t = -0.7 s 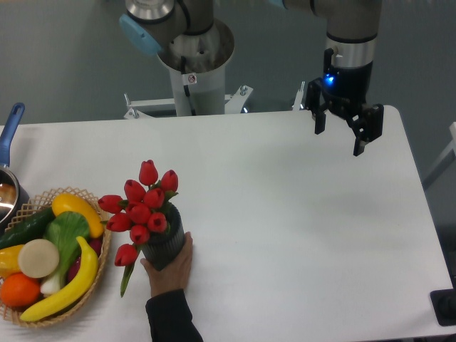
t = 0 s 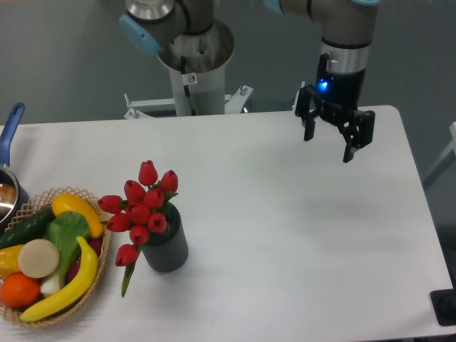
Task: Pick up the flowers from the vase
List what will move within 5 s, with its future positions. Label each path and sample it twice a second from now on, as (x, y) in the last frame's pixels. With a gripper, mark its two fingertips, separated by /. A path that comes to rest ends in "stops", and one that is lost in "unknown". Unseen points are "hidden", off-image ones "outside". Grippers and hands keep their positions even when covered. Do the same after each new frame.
red tulip bouquet: (142, 215) (142, 215) (142, 215) (142, 215) (141, 216) (141, 216) (140, 217) (137, 216) (134, 211) (133, 204) (130, 190)
gripper: (339, 157)/(305, 137) (323, 185)/(279, 169) (280, 217)/(240, 197) (232, 217)/(197, 192) (185, 218)/(154, 187) (168, 223)/(140, 191) (166, 225)/(138, 193) (159, 225)/(132, 191) (153, 223)/(137, 202) (158, 220)/(141, 200) (149, 204)/(129, 183)

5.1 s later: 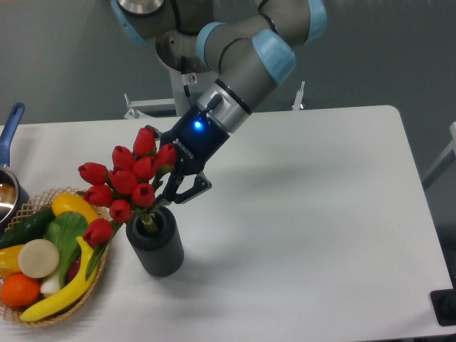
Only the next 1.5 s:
red tulip bouquet: (129, 187) (127, 173) (180, 153) (255, 144)
gripper: (149, 203)/(129, 182) (150, 193)/(126, 170) (189, 163)/(159, 141) (271, 157)/(238, 139)

